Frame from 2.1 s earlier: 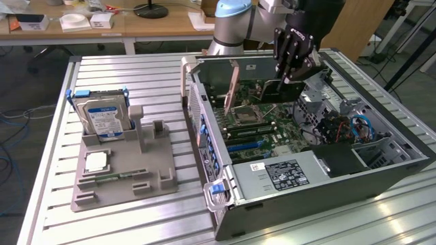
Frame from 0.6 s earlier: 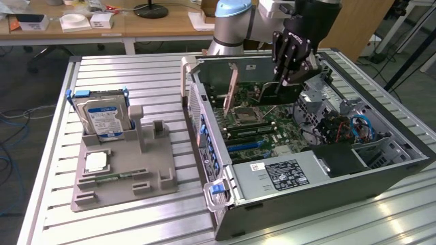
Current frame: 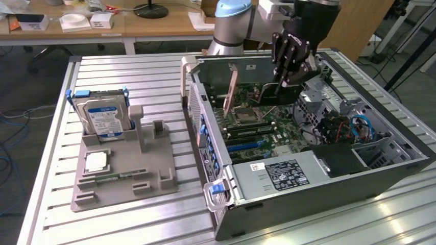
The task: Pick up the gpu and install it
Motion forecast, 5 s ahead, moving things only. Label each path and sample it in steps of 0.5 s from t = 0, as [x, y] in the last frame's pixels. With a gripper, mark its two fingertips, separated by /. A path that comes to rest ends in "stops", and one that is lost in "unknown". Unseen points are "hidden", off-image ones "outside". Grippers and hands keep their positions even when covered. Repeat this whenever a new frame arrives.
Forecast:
graphics card: [264, 95] [263, 96] [263, 98] [262, 100] [262, 101] [262, 102] [262, 103] [262, 104] stops
gripper: [275, 89]/[278, 94] [275, 90]/[278, 95] [274, 91]/[278, 97] [275, 93]/[278, 98] [275, 95]/[278, 100] [274, 95]/[278, 100] [274, 96]/[278, 101] [274, 97]/[277, 102] [273, 98]/[277, 103] stops

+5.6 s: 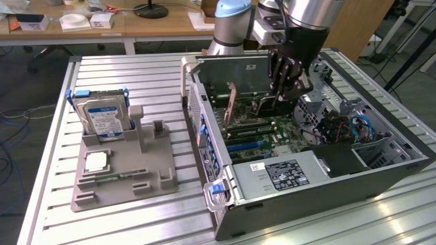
graphics card: [260, 108] [260, 109] [260, 110] [259, 111] [259, 113] [259, 114] [258, 116] [257, 118] [256, 120] [255, 122] [253, 124]
gripper: [272, 101]/[276, 106] [272, 102]/[275, 107] [272, 103]/[275, 108] [271, 104]/[274, 109] [271, 105]/[274, 110] [270, 106]/[274, 111] [270, 108]/[273, 113] [269, 110]/[272, 115] [267, 113]/[270, 118] [266, 115]/[269, 120] [264, 117]/[267, 122]

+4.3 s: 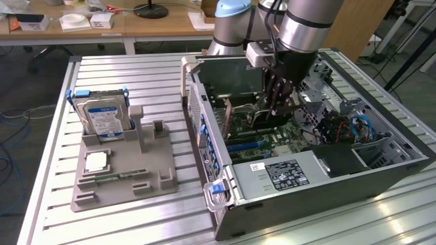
graphics card: [255, 121] [254, 123] [252, 125] [251, 127] [248, 129] [247, 130] [245, 132] [244, 132] stops
gripper: [267, 114]/[269, 119] [265, 116]/[268, 121] [263, 118]/[266, 123] [261, 120]/[264, 125] [259, 122]/[262, 127] [258, 124]/[260, 129] [256, 125]/[259, 130] [255, 127]/[257, 132] stops

